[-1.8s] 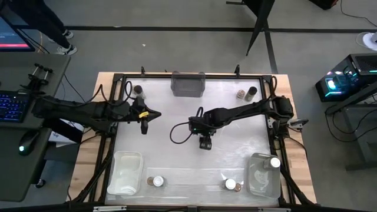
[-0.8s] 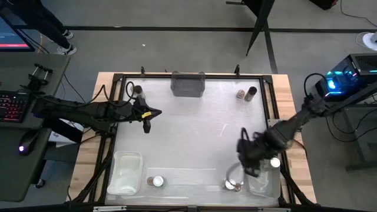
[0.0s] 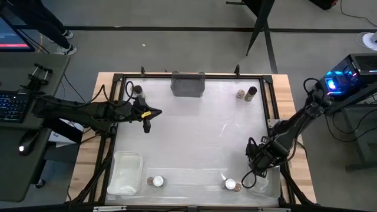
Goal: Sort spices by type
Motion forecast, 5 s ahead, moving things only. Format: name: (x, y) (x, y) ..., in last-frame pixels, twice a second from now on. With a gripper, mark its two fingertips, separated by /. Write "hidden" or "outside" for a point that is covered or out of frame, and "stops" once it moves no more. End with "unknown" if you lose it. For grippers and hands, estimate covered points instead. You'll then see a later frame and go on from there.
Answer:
robot's right gripper: (258, 164)/(260, 157) (259, 168)/(262, 156) (262, 170)/(265, 157) (257, 176)/(258, 169) (258, 173)/(258, 173) (262, 168)/(262, 168) (254, 175)/(254, 175) (227, 182)/(231, 175) (230, 192)/(235, 178) (227, 190)/(232, 176) (227, 189)/(231, 177)

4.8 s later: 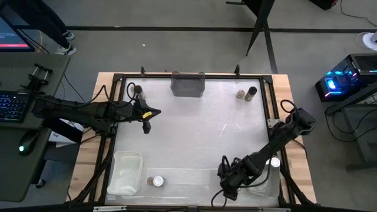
robot's right gripper: (227, 190)/(231, 176) (227, 185)/(230, 177) (249, 173)/(251, 165) (266, 184)/(269, 176) (268, 179)/(271, 172) (268, 180)/(273, 166) (275, 185)/(279, 169) (272, 190)/(276, 175) (264, 193)/(264, 192) (266, 182)/(266, 182) (272, 176)/(272, 176)

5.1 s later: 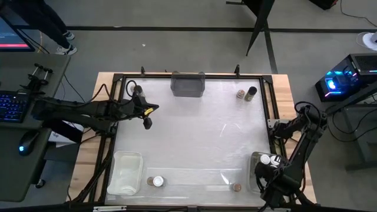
white-capped spice jar: (159, 181) (159, 181) (159, 181) (159, 181) (159, 181) (160, 181) (160, 181) (166, 174) (179, 157) (183, 153) (181, 154)
robot's left gripper: (159, 106)/(159, 106) (159, 106)/(159, 106) (159, 117)/(159, 117) (156, 137)/(154, 141) (155, 172)/(155, 172) (159, 184)/(159, 184) (158, 184)/(158, 184) (165, 174)/(165, 174) (184, 153)/(184, 153) (188, 147)/(188, 147) (165, 154)/(165, 154)
robot's right gripper: (272, 175)/(272, 175) (272, 178)/(272, 178) (228, 140)/(229, 140) (199, 133)/(202, 127) (204, 133)/(204, 131) (217, 145)/(217, 145) (218, 149)/(218, 149) (220, 149)/(220, 149) (225, 138)/(225, 138) (222, 135)/(222, 135) (214, 138)/(214, 138)

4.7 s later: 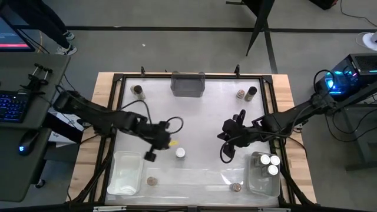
white-capped spice jar: (181, 154) (181, 154) (184, 153) (195, 150) (205, 149) (210, 148) (210, 148) hidden hidden hidden hidden
robot's left gripper: (169, 148)/(169, 148) (171, 157)/(171, 157) (178, 157)/(178, 157) (188, 154)/(188, 154) (200, 151)/(200, 151) (176, 134)/(176, 134) (160, 132)/(160, 132) (160, 132)/(160, 132) (160, 131)/(160, 131) (162, 125)/(162, 125) (164, 119)/(164, 119)
robot's right gripper: (218, 137)/(218, 137) (211, 139)/(211, 139) (211, 139)/(211, 139) (212, 140)/(212, 140) (211, 140)/(211, 140) (206, 147)/(206, 138) (207, 156)/(204, 142) (209, 154)/(207, 140) (210, 153)/(207, 144) (222, 151)/(222, 143) (257, 173)/(259, 164)

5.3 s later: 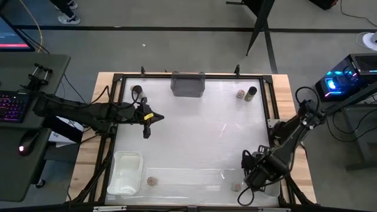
robot's right gripper: (257, 175)/(259, 167) (260, 176)/(261, 167) (262, 177)/(263, 164) (266, 180)/(267, 166) (256, 172)/(256, 171) (253, 171)/(253, 171) (255, 165)/(255, 165) (247, 159)/(247, 159) (252, 159)/(252, 159) (252, 157)/(252, 157) (245, 160)/(245, 160)

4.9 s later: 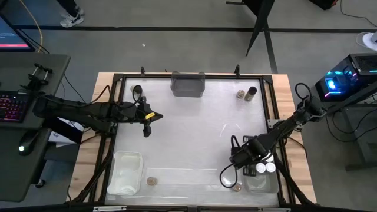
black-capped spice jar: (140, 92) (140, 92) hidden (140, 92) (140, 92) (140, 92) (141, 93) (146, 106) (122, 151) hidden hidden
robot's left gripper: (163, 116)/(163, 116) (163, 117)/(163, 117) (155, 102)/(155, 104) (135, 83)/(142, 88) (133, 84)/(142, 89) (134, 88)/(143, 93) (138, 90)/(143, 93) (141, 101)/(144, 105) (118, 148)/(117, 155) (117, 156)/(116, 163) (116, 156)/(114, 163)
robot's right gripper: (246, 160)/(246, 160) (249, 157)/(249, 157) (234, 141)/(234, 141) (206, 124)/(206, 124) (196, 128)/(196, 128) (188, 135)/(188, 135) (188, 134)/(188, 134) (189, 131)/(189, 131) (189, 121)/(189, 121) stops

